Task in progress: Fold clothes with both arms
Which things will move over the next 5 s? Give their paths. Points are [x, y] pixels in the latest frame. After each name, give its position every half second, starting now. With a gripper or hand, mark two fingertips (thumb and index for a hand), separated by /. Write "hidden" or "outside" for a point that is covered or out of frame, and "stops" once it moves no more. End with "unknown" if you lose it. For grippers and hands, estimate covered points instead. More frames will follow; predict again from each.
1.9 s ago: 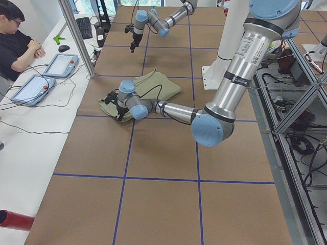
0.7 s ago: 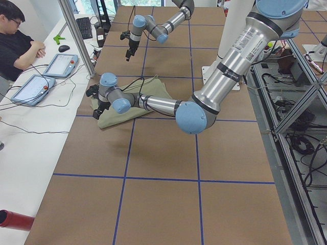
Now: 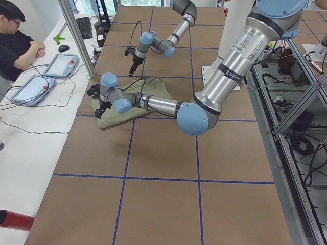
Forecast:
olive green shirt: [130, 102] [130, 102] [130, 102] [130, 102] [130, 101] [131, 101] [134, 98] [143, 88] [151, 79] stops
robot's right gripper: [130, 76]/[134, 71] [131, 80]/[134, 75] [132, 82]/[134, 78] [133, 82]/[135, 79] [134, 82]/[134, 81] [134, 81]/[134, 81] [142, 73]/[142, 73] [154, 63]/[154, 63] [164, 61]/[164, 61] [166, 63]/[166, 63] [157, 58]/[157, 58]

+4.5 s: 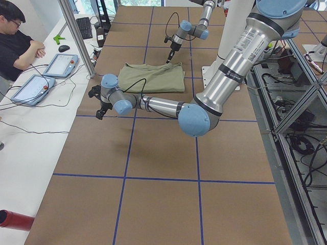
robot's right gripper: [166, 63]/[166, 63] [157, 58]/[157, 58] [152, 59]/[153, 56] [151, 64]/[153, 58] [158, 69]/[158, 61] [159, 67]/[158, 58] [159, 57]/[157, 49] [161, 53]/[159, 45] [150, 64]/[149, 56] [148, 69]/[147, 62] [150, 69]/[149, 65]

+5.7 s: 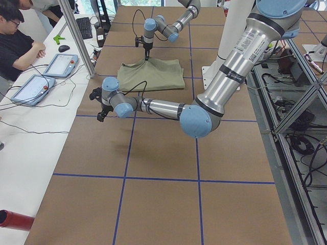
standing person's left hand: [59, 19]/[61, 22] [53, 26]/[55, 30] [48, 34]/[49, 37] [45, 37]/[46, 40] [46, 36]/[47, 40] [47, 36]/[48, 39] [46, 32]/[47, 35] [45, 26]/[45, 29] [44, 21]/[44, 24] stops
standing person's right hand: [72, 8]/[74, 11] [62, 17]/[64, 20] [52, 26]/[54, 29] [47, 30]/[50, 33] [47, 30]/[50, 33] [47, 30]/[50, 33] [46, 27]/[50, 30] [46, 23]/[49, 26] [46, 20]/[49, 24] stops
robot's left gripper: [102, 121]/[111, 112] [102, 121]/[111, 112] [107, 115]/[115, 105] [134, 103]/[138, 91] [164, 91]/[164, 79] [178, 87]/[177, 76] [180, 87]/[180, 77] [181, 88]/[180, 79] [181, 85]/[181, 81] [181, 82]/[181, 81] [181, 81]/[181, 81]
robot's right gripper: [146, 60]/[146, 60] [146, 58]/[146, 55] [141, 53]/[142, 48] [148, 48]/[151, 44] [160, 50]/[164, 47] [164, 49]/[167, 48] [164, 49]/[167, 48] [164, 50]/[168, 48] [165, 51]/[168, 49] [167, 55]/[173, 53] [171, 61]/[178, 58]

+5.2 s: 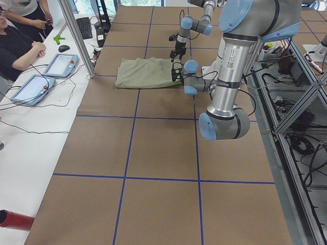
olive green shirt: [150, 73] [150, 73] [150, 73] [150, 73] [150, 73] [156, 73] [162, 73] [160, 74] [159, 74] stops
seated person's right hand: [37, 55]/[40, 57] [35, 53]/[37, 55] [32, 50]/[34, 54] [27, 45]/[28, 47] [15, 31]/[12, 26] [14, 30]/[11, 25] [14, 31]/[11, 26] [14, 31]/[11, 24] [15, 30]/[12, 23] stops
standing person's left hand: [46, 22]/[45, 26] [48, 25]/[48, 29] [50, 28]/[51, 32] [52, 31]/[53, 34] [52, 32]/[53, 35] [51, 32]/[52, 35] [50, 33]/[51, 36] [38, 25]/[40, 32] outside outside outside
standing person's right hand: [47, 21]/[50, 24] [51, 20]/[54, 23] [55, 19]/[57, 22] [57, 19]/[60, 21] [58, 19]/[61, 22] [57, 19]/[61, 22] [57, 19]/[60, 21] [59, 9]/[61, 12] outside outside outside
robot's left gripper: [182, 81]/[181, 80] [181, 81]/[181, 80] [182, 81]/[181, 80] [182, 80]/[182, 80] [182, 78]/[182, 77] [190, 65]/[190, 64] [185, 62]/[185, 61] [167, 72]/[167, 71] [154, 77]/[154, 76] [150, 83]/[150, 82] [148, 85]/[148, 81]
robot's right gripper: [172, 62]/[179, 60] [174, 65]/[181, 62] [173, 66]/[180, 64] [176, 66]/[177, 66] [176, 65]/[176, 64] [183, 50]/[184, 50] [182, 47]/[183, 47] [166, 56]/[166, 56] [156, 57]/[157, 57] [153, 61]/[153, 60] [148, 59]/[151, 58]

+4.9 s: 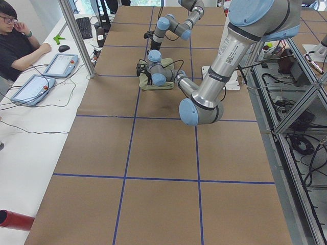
robot's left gripper: [148, 84]/[149, 82] [143, 85]/[144, 75] [138, 90]/[141, 79] [137, 91]/[140, 80] [138, 90]/[141, 80] [139, 89]/[141, 78] [151, 87]/[153, 77] [153, 88]/[154, 79] [143, 90]/[143, 81] [130, 93]/[130, 84] [120, 93]/[123, 83]
robot's right gripper: [149, 59]/[151, 59] [147, 60]/[153, 57] [157, 69]/[161, 63] [156, 71]/[158, 64] [142, 66]/[145, 59] [132, 57]/[135, 49] [131, 54]/[133, 47] [131, 54]/[133, 46] [131, 54]/[133, 46] [131, 54]/[134, 46] [132, 48]/[134, 41]

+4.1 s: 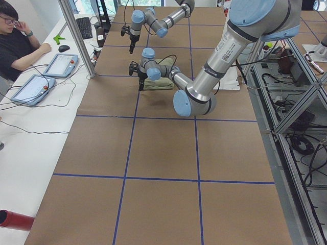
robot's left gripper: [140, 91]/[141, 82] [129, 93]/[129, 84] [119, 94]/[122, 84] [107, 107]/[116, 97] [99, 144]/[112, 132] [121, 173]/[131, 157] [134, 176]/[141, 159] [134, 174]/[141, 157] stops
robot's right gripper: [131, 54]/[133, 46] [131, 54]/[134, 46] [133, 45]/[135, 38] [140, 22]/[139, 16] [155, 5]/[153, 1] [167, 2]/outside stops

